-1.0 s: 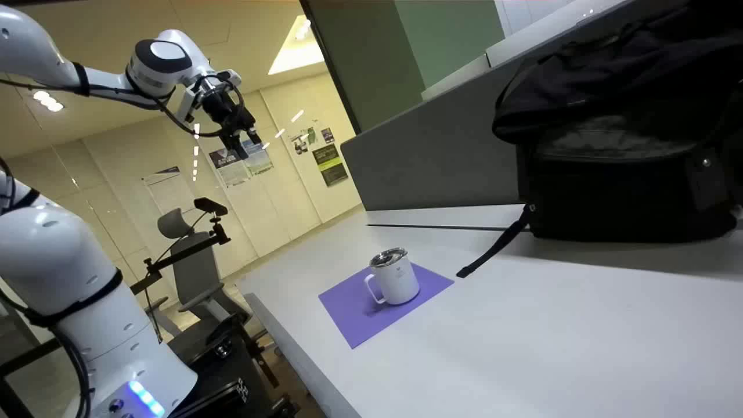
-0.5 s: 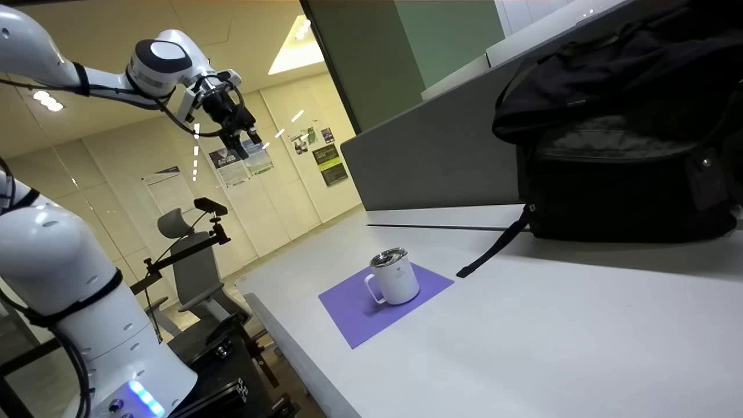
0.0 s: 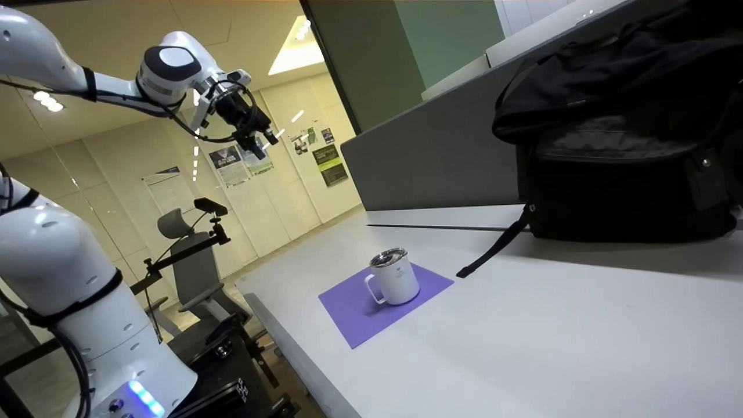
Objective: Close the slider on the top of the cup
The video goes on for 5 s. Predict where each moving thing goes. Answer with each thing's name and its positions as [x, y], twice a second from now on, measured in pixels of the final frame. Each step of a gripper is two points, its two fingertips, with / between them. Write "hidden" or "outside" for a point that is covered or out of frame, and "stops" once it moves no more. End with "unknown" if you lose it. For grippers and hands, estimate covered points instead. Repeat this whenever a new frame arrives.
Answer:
black robot gripper: [262, 158]/[276, 143] [306, 181]/[315, 172] [336, 199]/[342, 193] [348, 206]/[352, 201] [352, 209]/[357, 204] [363, 219]/[368, 213] [374, 232]/[379, 227] [385, 245]/[390, 241] [394, 254]/[398, 251] [387, 255]/[392, 252] [387, 242]/[392, 238]

